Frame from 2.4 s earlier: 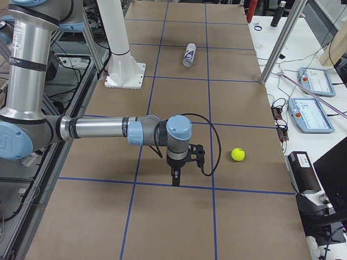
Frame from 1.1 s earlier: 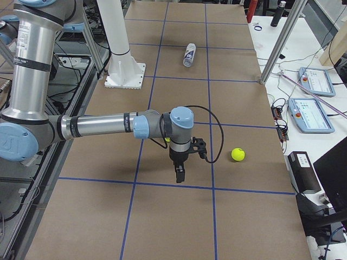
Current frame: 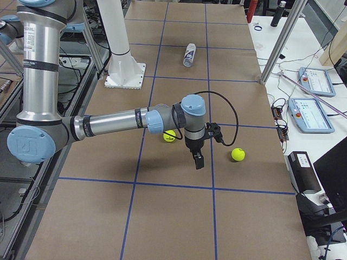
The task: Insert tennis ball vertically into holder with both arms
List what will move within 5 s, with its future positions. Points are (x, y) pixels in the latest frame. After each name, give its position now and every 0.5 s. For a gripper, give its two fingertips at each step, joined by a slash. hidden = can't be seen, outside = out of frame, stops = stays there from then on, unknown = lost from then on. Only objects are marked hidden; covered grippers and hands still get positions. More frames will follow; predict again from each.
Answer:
clear tennis ball can: (189, 55) (189, 55) (189, 55) (189, 55) (189, 55) (189, 55) (188, 55) (187, 55) (186, 55) (186, 51) (187, 46)
robot's left gripper: outside/(206, 1) (219, 12)/(210, 16) (213, 34)/(202, 37) (202, 48)/(191, 49) (195, 55)/(184, 55) (192, 58)/(181, 58) (192, 62)/(181, 62) (190, 64)/(180, 64) (190, 64)/(181, 64) (191, 60)/(182, 61) (192, 51)/(182, 53)

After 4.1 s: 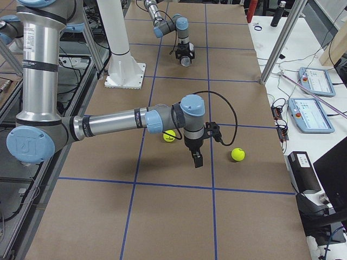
clear tennis ball can: (185, 55) (186, 51) (187, 46) (192, 45) (203, 48) (206, 54) (208, 59) (205, 62) (203, 66) stops
robot's left gripper: (190, 64)/(181, 64) (191, 59)/(182, 60) (192, 50)/(182, 53) (198, 42)/(187, 46) (211, 38)/(201, 42) (216, 43)/(207, 46) (214, 52)/(206, 56) (210, 57)/(202, 61) stops
robot's right gripper: (192, 150)/(197, 166) (192, 149)/(198, 165) (192, 147)/(198, 163) (193, 147)/(199, 163) (193, 147)/(199, 162) (193, 147)/(199, 162) (193, 146)/(199, 162) (193, 146)/(199, 162) (193, 147)/(199, 162) (193, 146)/(199, 162) (194, 140)/(198, 157)

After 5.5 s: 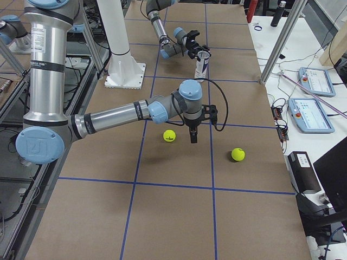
yellow tennis ball: (169, 136) (169, 136) (169, 136) (170, 134) (172, 129) (177, 119) (190, 92) (201, 67) (208, 48) (209, 39) (207, 43)
robot's right gripper: (194, 127)/(195, 142) (185, 121)/(184, 134) (175, 125)/(174, 137) (170, 132)/(170, 143) (169, 134)/(169, 143) (177, 118)/(178, 127) (194, 89)/(194, 97) (201, 61)/(199, 69) (209, 43)/(207, 50) (209, 38)/(207, 45) (208, 37)/(206, 45)

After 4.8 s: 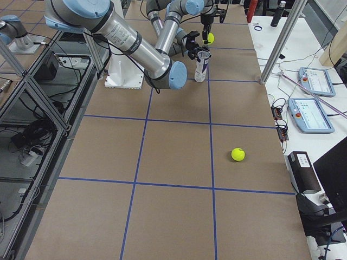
yellow tennis ball: (208, 38) (206, 48) (204, 54) stops
yellow tennis ball: (237, 154) (237, 154) (237, 154) (237, 154) (237, 154) (237, 155) (237, 155) (238, 154) (238, 151) (233, 118) (227, 81)
robot's right gripper: (208, 38)/(206, 45) (208, 36)/(205, 45) (208, 36)/(206, 45) (217, 51)/(218, 60) (238, 85)/(244, 95) (249, 121)/(257, 133) (244, 145)/(252, 157) (236, 152)/(244, 164) (235, 151)/(240, 160) (236, 117)/(239, 125) (226, 71)/(225, 79)

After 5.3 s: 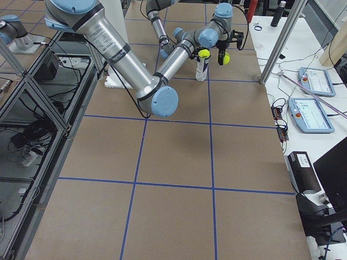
yellow tennis ball: (204, 54) (204, 54) (204, 59) (202, 73) stops
yellow tennis ball: (224, 58) (212, 48) (204, 43) (202, 47) (203, 48) (205, 48) (205, 50) (205, 53) (204, 58) (203, 65) (203, 66)
robot's right gripper: (221, 51)/(219, 59) (209, 40)/(206, 47) (203, 46)/(200, 52) (202, 48)/(200, 54) (204, 47)/(203, 53) (206, 47)/(204, 53) (206, 44)/(204, 52) (206, 44)/(205, 52) (207, 52)/(207, 52) (209, 48)/(208, 51) (215, 40)/(214, 49)

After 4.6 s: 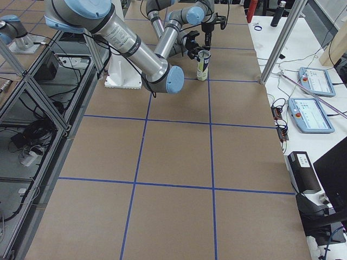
robot's left gripper: (210, 57)/(200, 62) (212, 52)/(202, 56) (219, 41)/(210, 46) (223, 33)/(215, 39) (223, 23)/(215, 29) (227, 7)/(220, 13) outside/(220, 5) outside/(216, 0) outside outside outside
robot's right gripper: (209, 46)/(209, 50) (217, 42)/(217, 51) (228, 59)/(230, 69) (233, 97)/(237, 109) (222, 135)/(229, 150) (202, 163)/(206, 181) (191, 169)/(193, 188) (190, 170)/(192, 188) (190, 167)/(191, 186) (189, 163)/(190, 181) (188, 163)/(189, 182)

